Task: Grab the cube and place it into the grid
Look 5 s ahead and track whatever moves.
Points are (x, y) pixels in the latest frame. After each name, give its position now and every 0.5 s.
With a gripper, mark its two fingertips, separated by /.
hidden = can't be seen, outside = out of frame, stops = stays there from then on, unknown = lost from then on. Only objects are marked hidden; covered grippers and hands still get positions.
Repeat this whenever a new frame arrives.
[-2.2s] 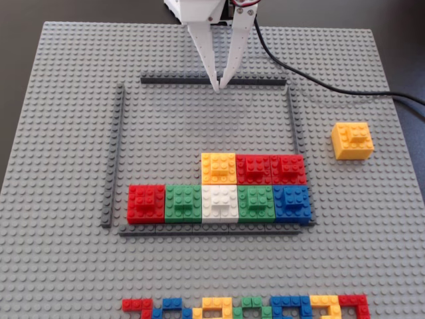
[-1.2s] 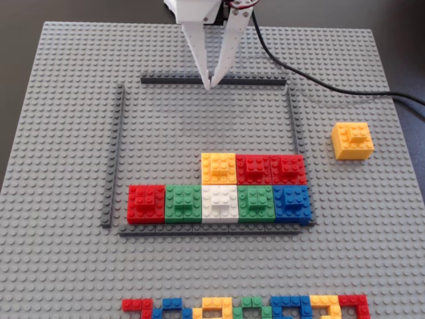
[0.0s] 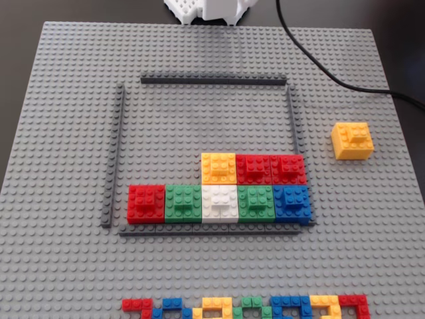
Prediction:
yellow lego cube: (352, 141) (352, 141) (352, 141) (352, 141) (352, 141) (352, 141) (352, 141) (353, 141) (354, 143) (350, 142) (337, 127)
white gripper: outside outside (355, 83)/(404, 86) (355, 99)/(402, 102) (351, 118)/(396, 120) (348, 127)/(392, 128) (347, 132)/(390, 133) (348, 136)/(388, 137) (348, 138)/(376, 137) (344, 135)/(366, 134) (330, 119)/(354, 118)

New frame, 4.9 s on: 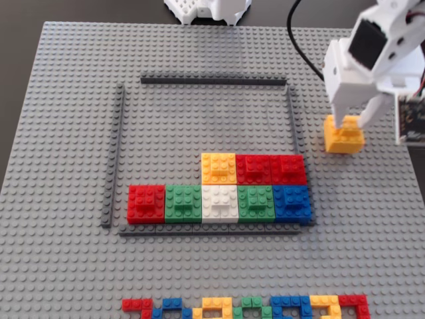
yellow lego cube: (344, 134) (309, 97) (273, 60) (222, 72) (188, 98) (186, 126) (183, 154) (185, 168) stops
white gripper: (337, 127)/(361, 126) (300, 86)/(325, 86) (262, 46)/(290, 47) (210, 59)/(237, 60) (175, 87)/(201, 89) (174, 119)/(199, 120) (173, 151)/(196, 152) (175, 166)/(197, 166) (175, 170)/(199, 170) (171, 172)/(203, 173) (167, 171)/(202, 172)

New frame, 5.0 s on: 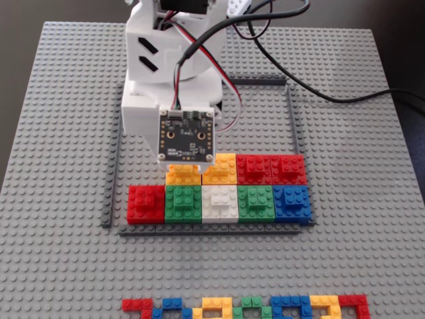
white gripper: (167, 171)/(202, 172) (166, 163)/(204, 165) (171, 121)/(205, 125) (186, 54)/(195, 52) outside (212, 29)/(219, 26) (210, 71)/(216, 69) (208, 84)/(214, 81) (206, 94)/(212, 91) stops

